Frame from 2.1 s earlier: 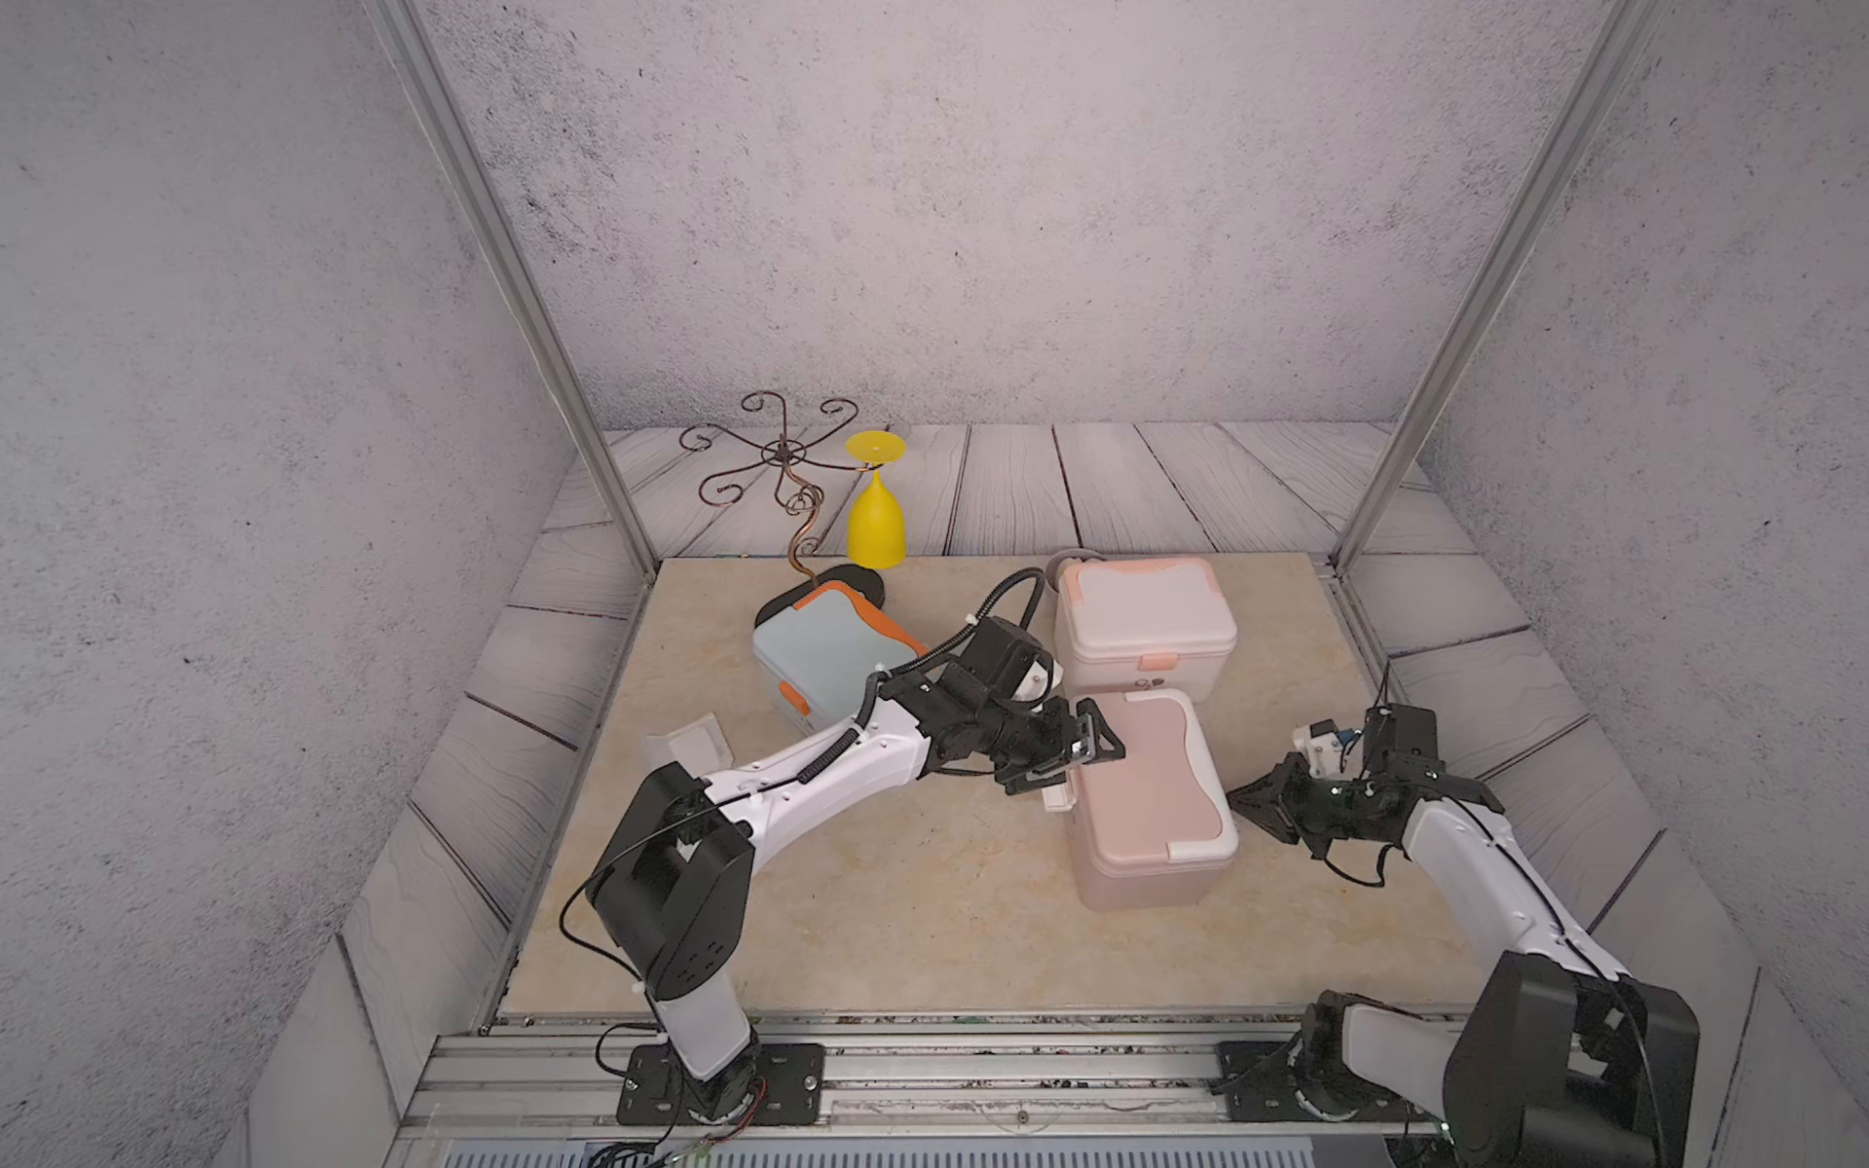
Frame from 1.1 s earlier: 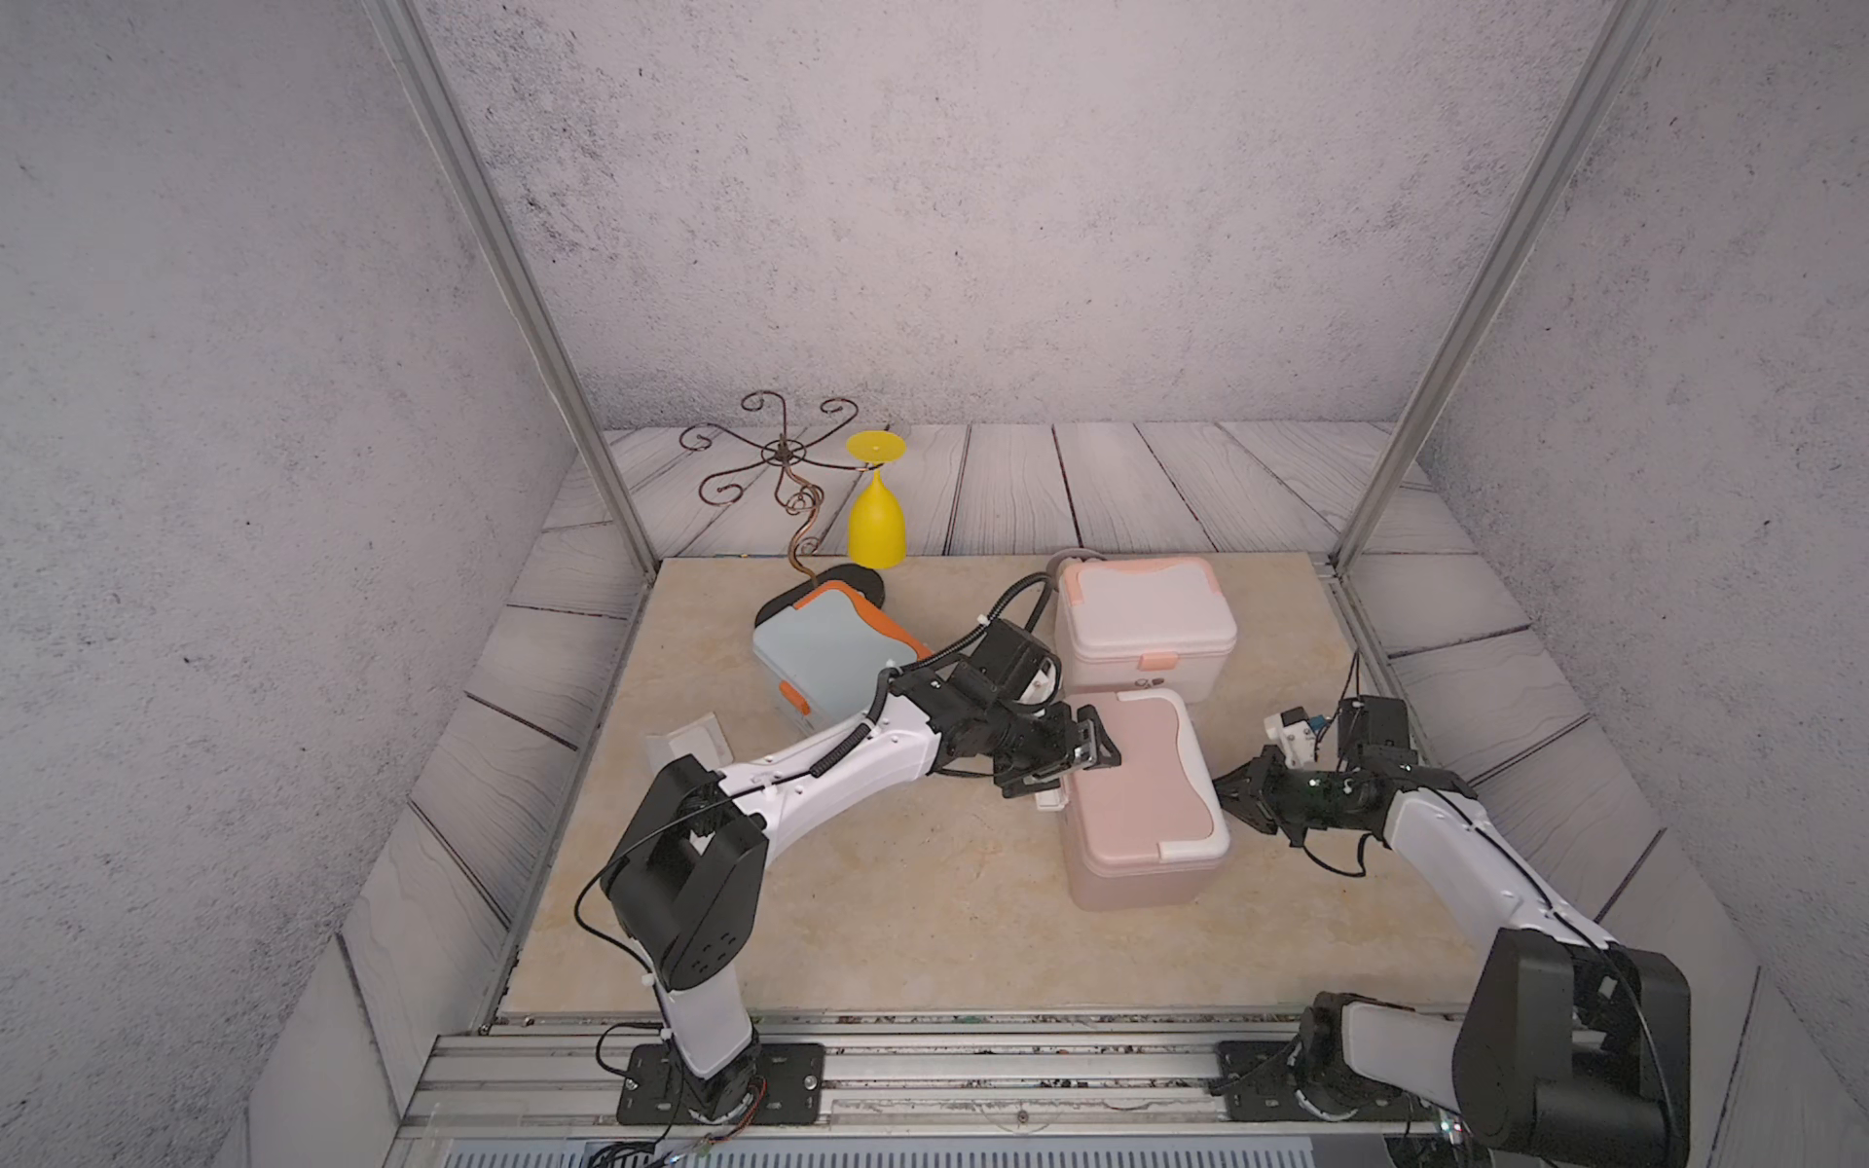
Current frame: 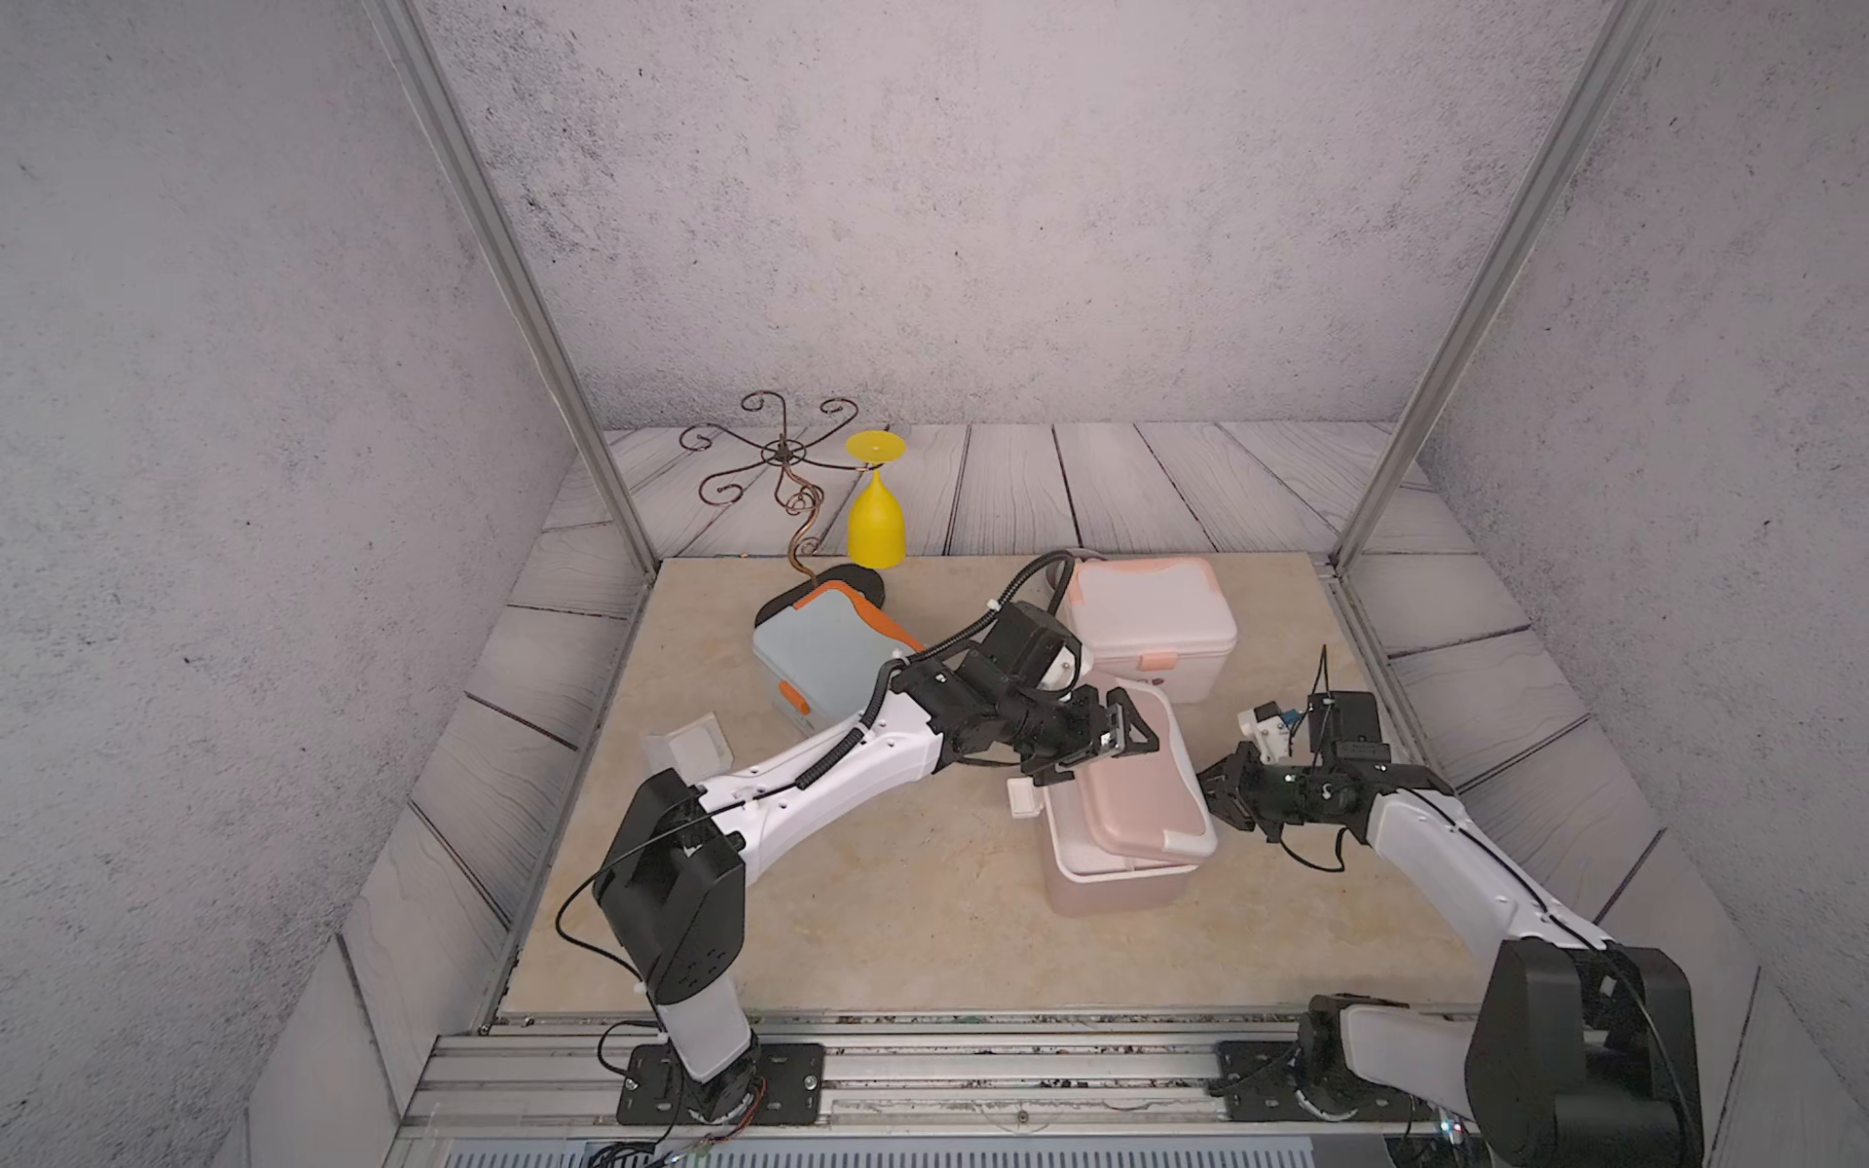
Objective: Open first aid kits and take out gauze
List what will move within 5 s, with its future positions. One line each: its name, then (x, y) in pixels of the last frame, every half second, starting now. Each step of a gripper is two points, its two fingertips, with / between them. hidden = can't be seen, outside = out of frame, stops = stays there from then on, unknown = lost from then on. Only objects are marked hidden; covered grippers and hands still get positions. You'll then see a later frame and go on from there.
pink first aid box: (1124, 797) (1091, 799) (1081, 798) (1083, 797) (1083, 797) (1083, 799) (1083, 803) stops
white divided tray: (1118, 783) (1081, 791) (1066, 796) (1066, 797) (1066, 797) (1056, 803) (1039, 813) (1022, 823) (1025, 806) (1029, 787) (1016, 735)
robot's left gripper: (1100, 768)/(1157, 745) (1119, 739)/(1175, 715) (1164, 730)/(1220, 708) (1160, 724)/(1213, 699) (1055, 706)/(1110, 688) (1005, 766)/(1066, 776) (1023, 796)/(1074, 807) (991, 805)/(1048, 818) (1009, 837)/(1023, 839) (1024, 799)/(1027, 799) (1015, 748)/(1018, 748)
robot's right gripper: (1179, 787)/(1184, 793) (1158, 794)/(1163, 800) (1186, 769)/(1203, 783) (1228, 714)/(1275, 737) (1179, 699)/(1234, 716) (1129, 716)/(1186, 713) (1164, 723)/(1185, 721) (1177, 733)/(1193, 732) (1214, 741)/(1226, 741) (1239, 771)/(1249, 773) (1228, 776)/(1239, 778)

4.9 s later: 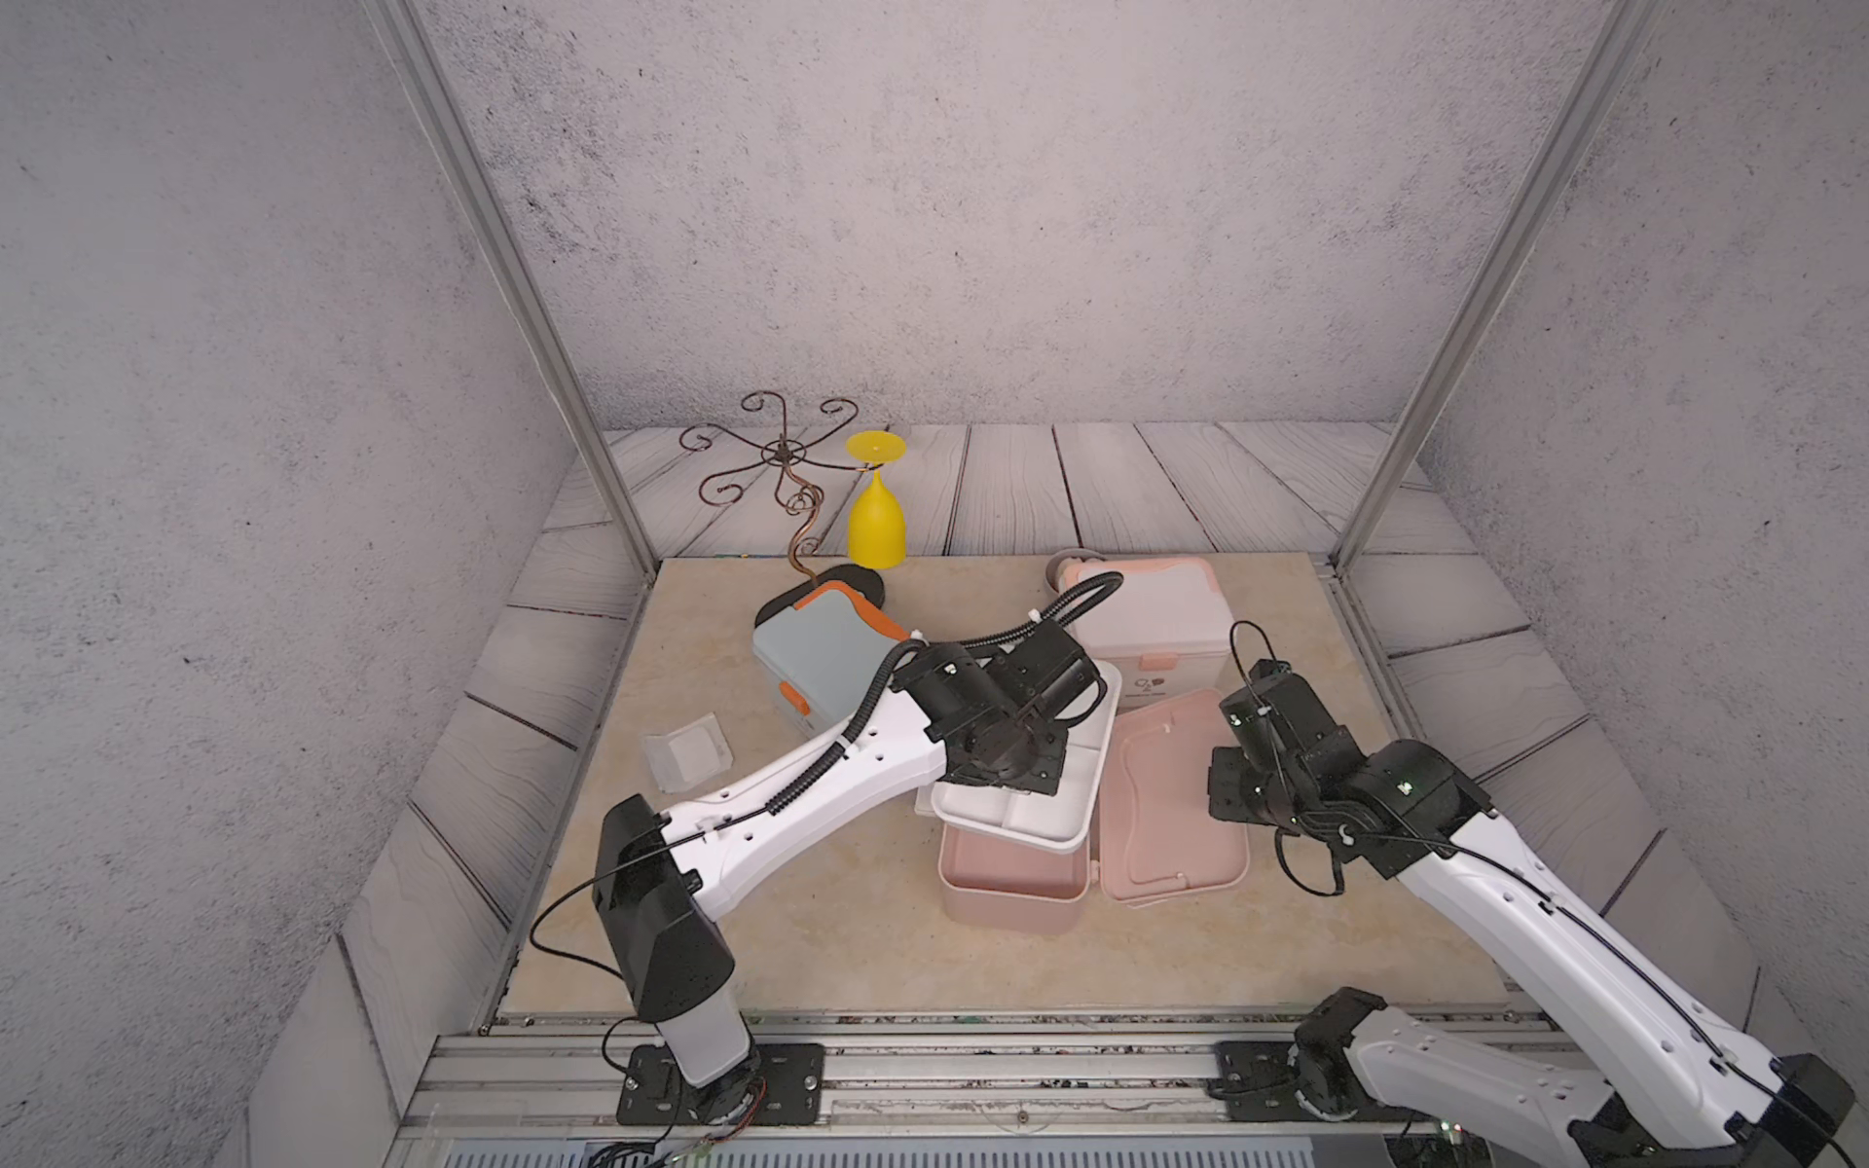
white divided tray: (1028, 753) (967, 660) (1019, 727) (1034, 771) stops
robot's left gripper: (1023, 766)/(1026, 767) (962, 686)/(965, 687) (1014, 746)/(1016, 747) (1032, 782)/(1035, 783) stops

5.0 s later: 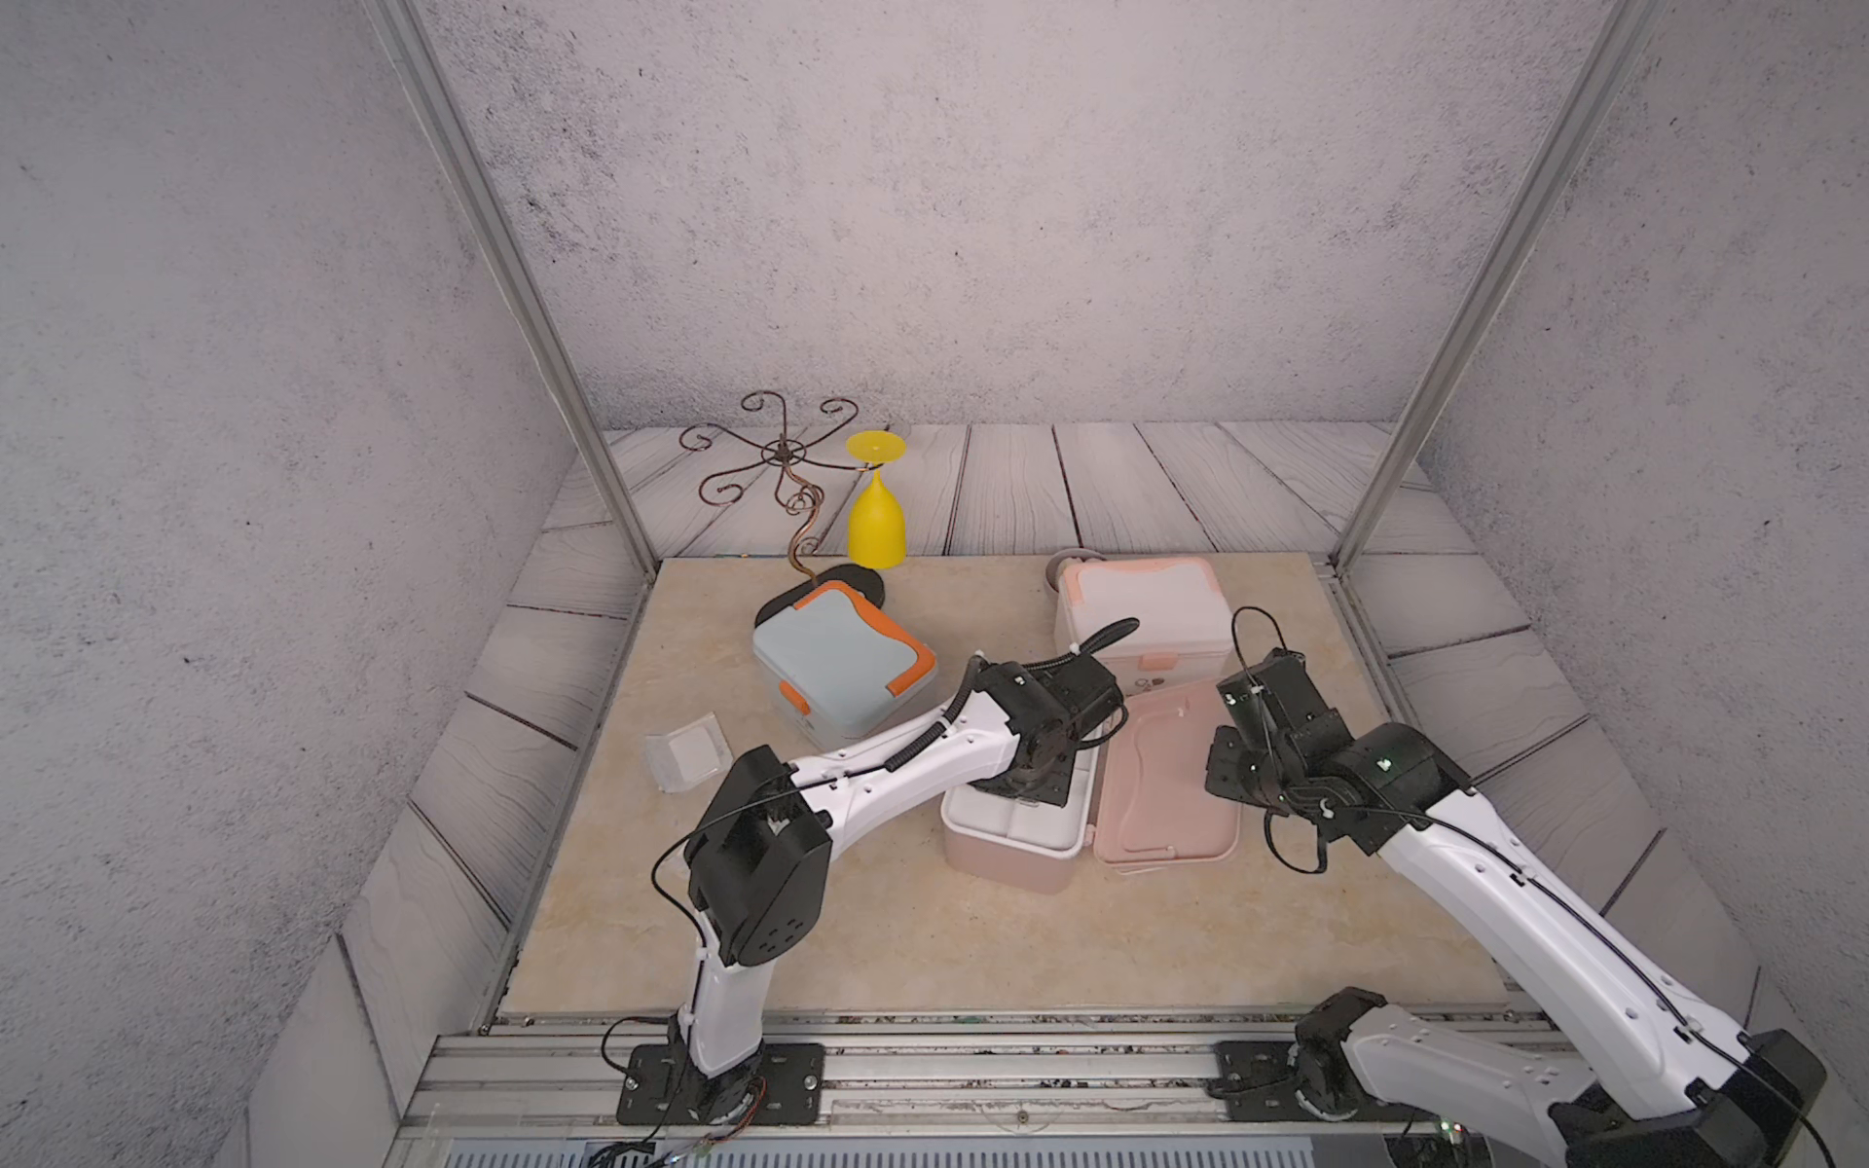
pink first aid box: (1089, 783) (1089, 783) (1078, 780) (1076, 782) (1075, 785) (1073, 775) (1047, 757) (1029, 753) (1025, 758) stops
robot's left gripper: (1019, 786)/(1021, 786) (1008, 783)/(1048, 790) (919, 751)/(973, 740) (897, 769)/(912, 765) (902, 774)/(912, 771) (923, 774)/(931, 772) (937, 784)/(945, 783) (940, 784)/(948, 783) (874, 765)/(883, 761) (911, 757)/(945, 728) (939, 745)/(962, 714)
robot's right gripper: (1231, 761)/(1240, 763) (1206, 736)/(1245, 744) (1177, 707)/(1238, 717) (1275, 771)/(1297, 784) (1232, 808)/(1244, 824) (1187, 786)/(1191, 799) (1145, 726)/(1150, 736) (1078, 735)/(1091, 740) (1018, 734)/(1034, 734) (1011, 749)/(1020, 748) (1013, 749)/(1020, 748)

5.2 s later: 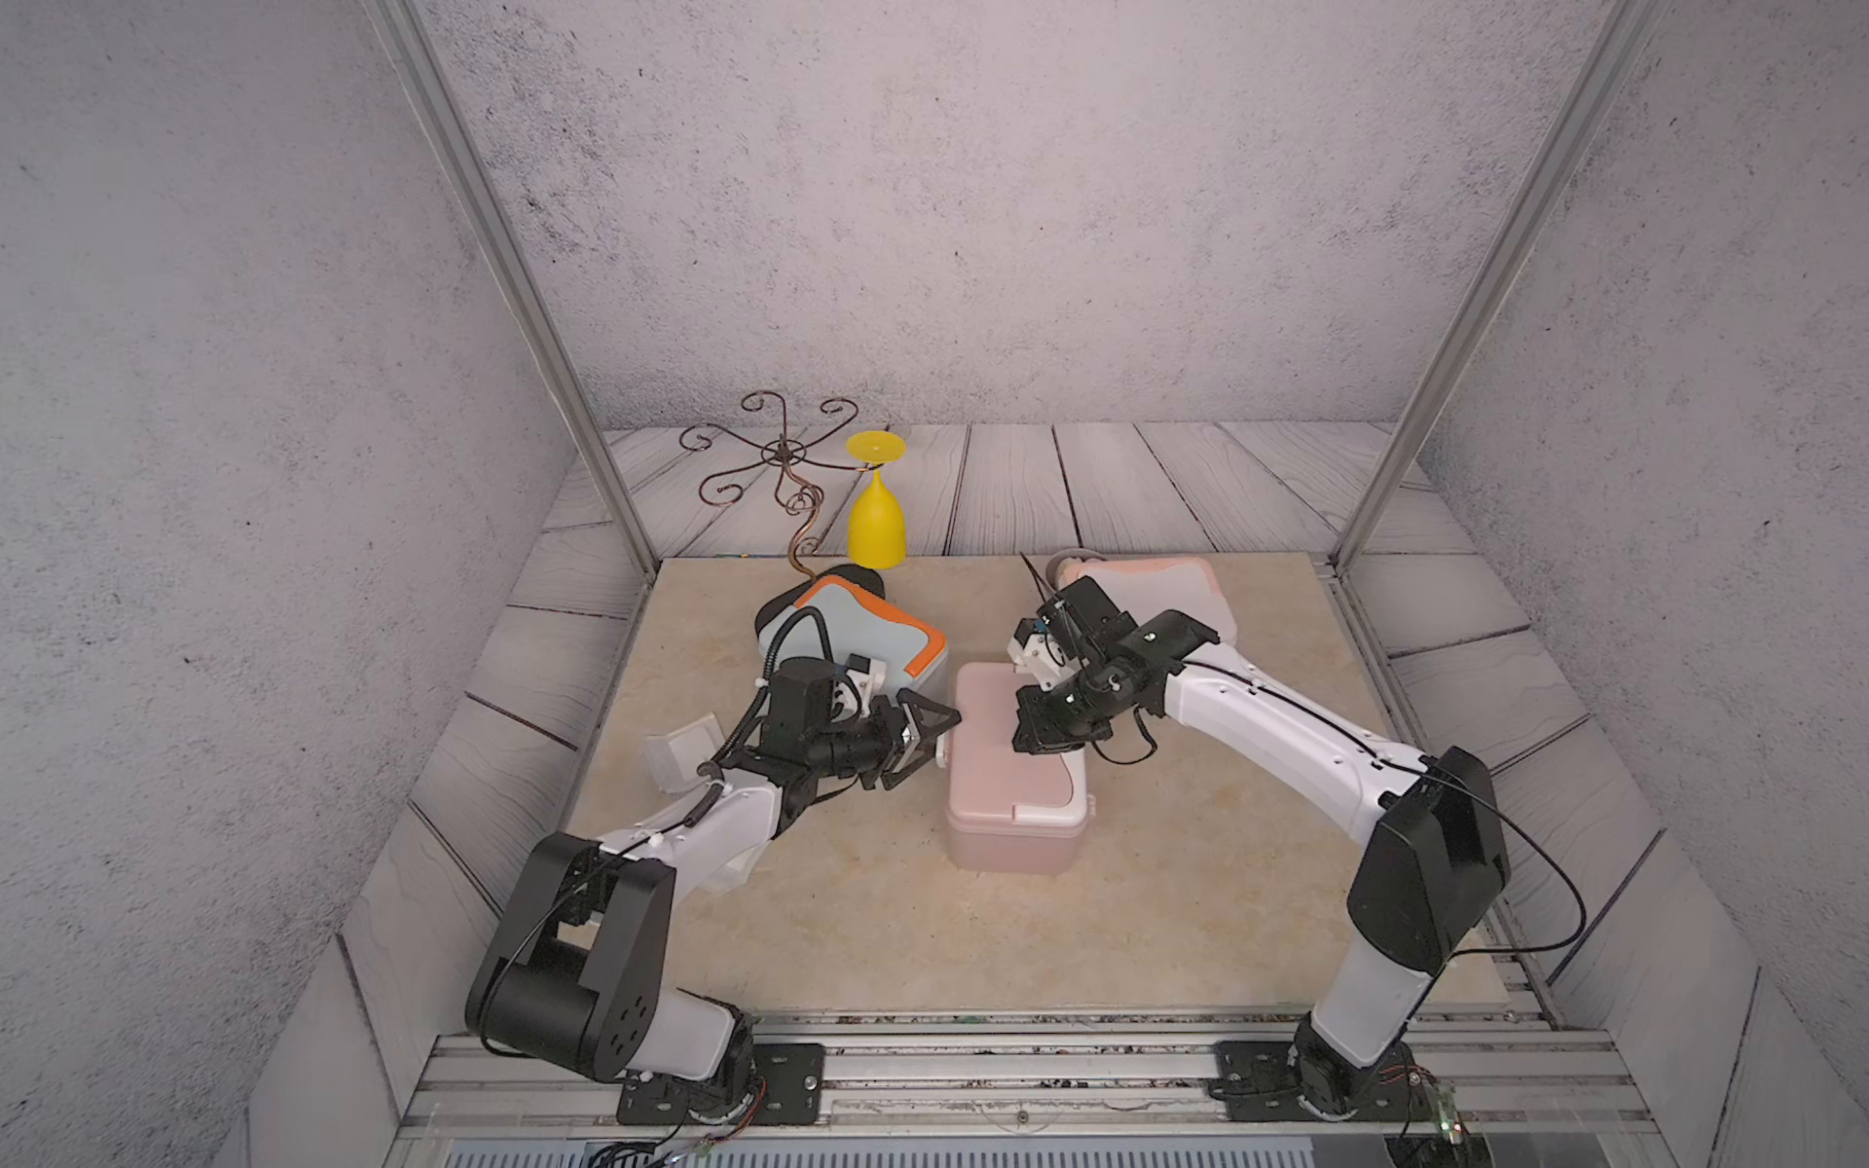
pink first aid box: (1019, 765) (1021, 767) (1024, 769) (1038, 773) (1066, 783) stops
robot's left gripper: (938, 748)/(959, 716) (946, 747)/(968, 710) (954, 739)/(973, 704) (979, 783)/(1004, 746) (982, 784)/(1004, 746) (994, 770)/(1011, 731) (985, 776)/(1004, 736) (977, 769)/(996, 731) (954, 778)/(974, 745) (970, 733)/(971, 732) (985, 755)/(987, 752)
robot's right gripper: (1015, 749)/(1019, 748) (1016, 749)/(1018, 748) (1014, 750)/(1016, 750) (1035, 757)/(1036, 757) stops

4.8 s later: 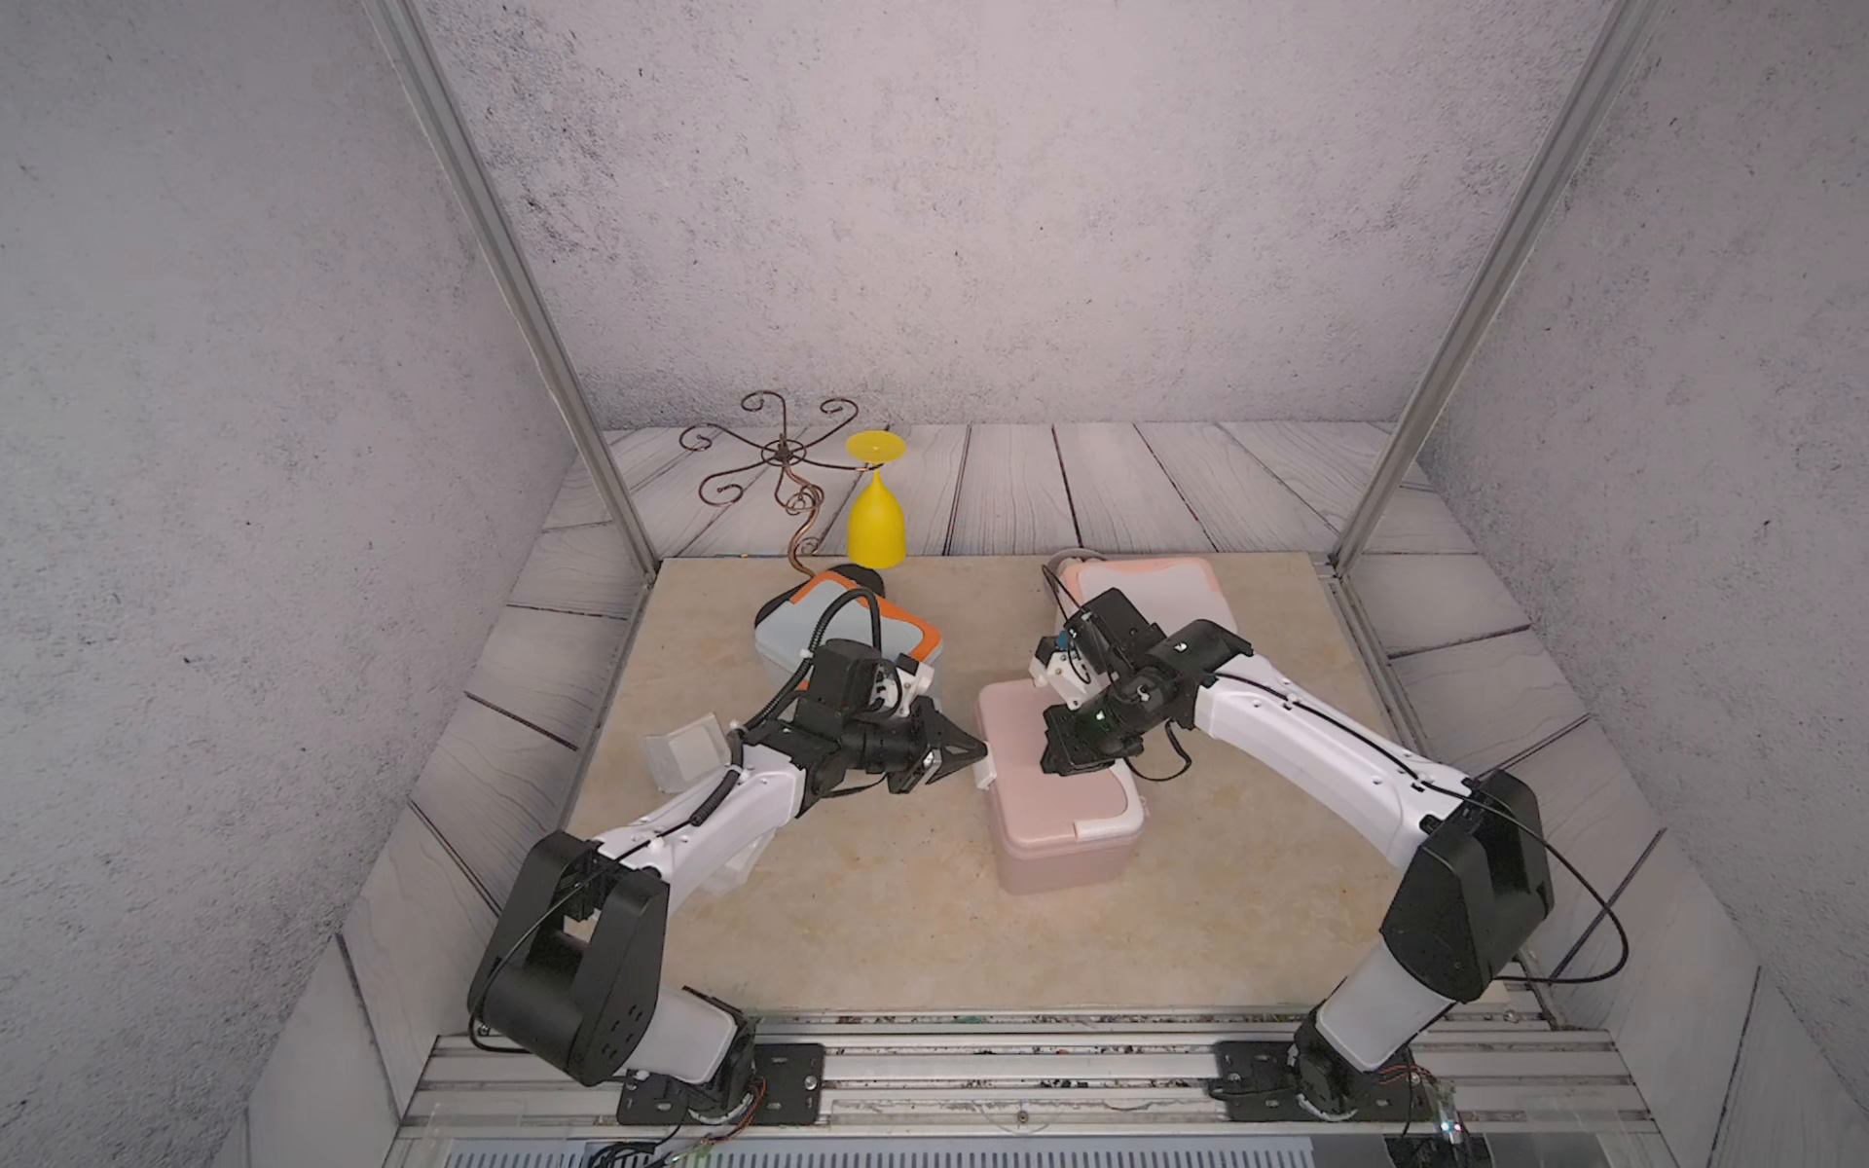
pink first aid box: (1060, 785) (1060, 785) (1060, 785) (1061, 785) (1067, 784) (1070, 783) (1069, 783) (1069, 783) (1071, 783) (1096, 788) (1174, 796)
robot's left gripper: (984, 751)/(986, 749) (979, 758)/(986, 751) (964, 780)/(987, 762) (970, 780)/(984, 769) (984, 767)/(990, 762) (993, 786)/(994, 785) (982, 790)/(983, 790) (983, 757)/(984, 756) (988, 771)/(989, 771) (1011, 767)/(1012, 766) (1081, 772)/(1082, 772)
robot's right gripper: (1044, 768)/(1046, 768) (1043, 767)/(1044, 767) (1041, 767)/(1042, 767) (1039, 766)/(1040, 766) (1039, 763)/(1040, 763) (1034, 765)/(1035, 765) (1033, 764)/(1034, 764) (1032, 764)/(1034, 763) (1032, 764)/(1033, 763) (1042, 762)/(1044, 762) (1118, 752)/(1156, 749)

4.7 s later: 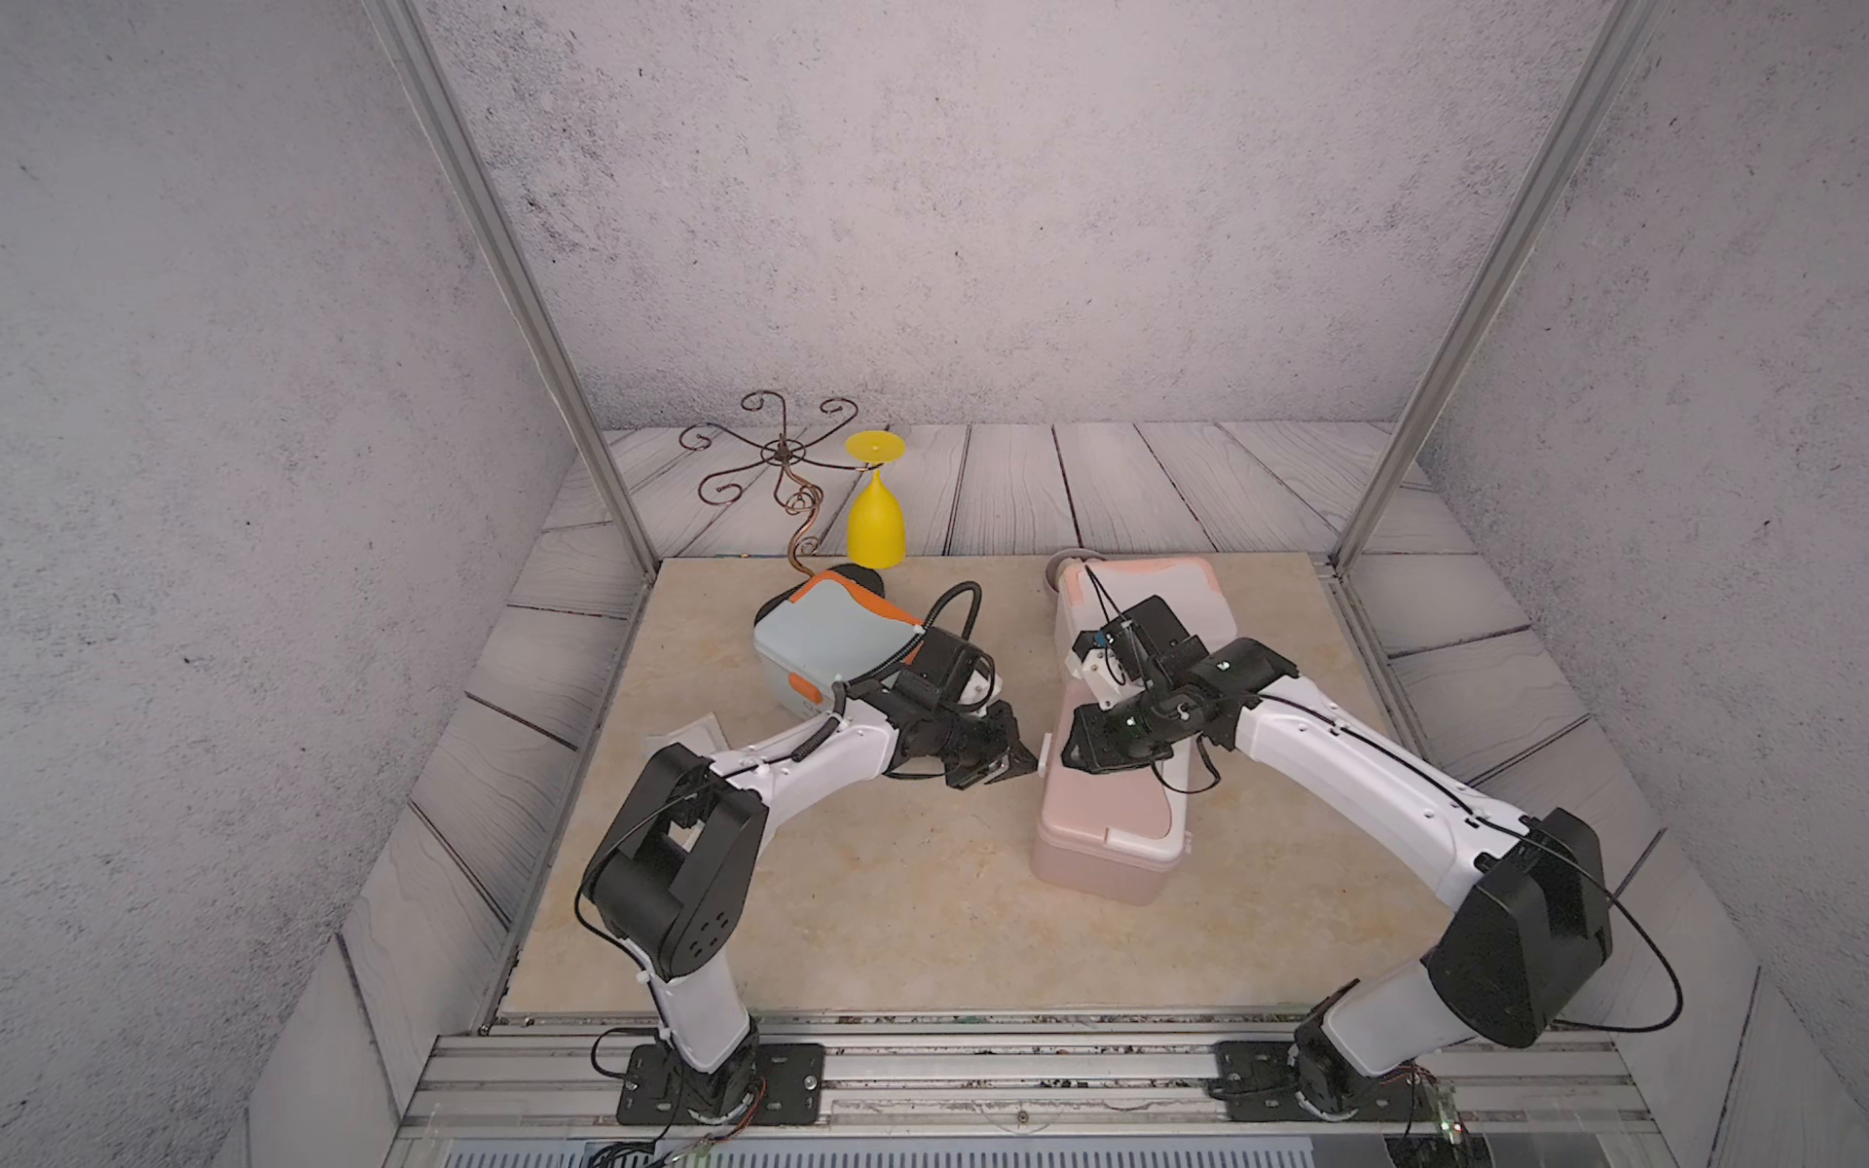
pink first aid box: (1113, 791) (1215, 799) (1279, 804) (1291, 805) (1318, 801) (1346, 797) stops
white first aid box with peach trim: (1142, 631) (1142, 631) (1142, 631) (1142, 631) (1142, 631) (1142, 631) (1127, 639) (1080, 666) (1070, 678) (1071, 708) (1076, 725)
robot's left gripper: (1037, 767)/(1038, 767) (1118, 784)/(1119, 783) (1157, 801)/(1158, 801) (991, 715)/(1003, 709) (995, 715)/(1014, 708) (1011, 705)/(1062, 685) (1001, 709)/(1052, 691) (962, 701)/(1013, 680) (983, 689)/(1029, 667) (998, 712)/(1042, 691) (1007, 769)/(1051, 749)
robot's right gripper: (1066, 759)/(1083, 757) (1176, 738)/(1218, 741) (1185, 731)/(1224, 740) (1148, 772)/(1184, 777) (1207, 722)/(1249, 736) (1181, 517)/(1234, 549) (1153, 597)/(1196, 631) (1143, 638)/(1199, 660) (1098, 587)/(1141, 603) (1102, 710)/(1146, 725) (1134, 738)/(1190, 751)

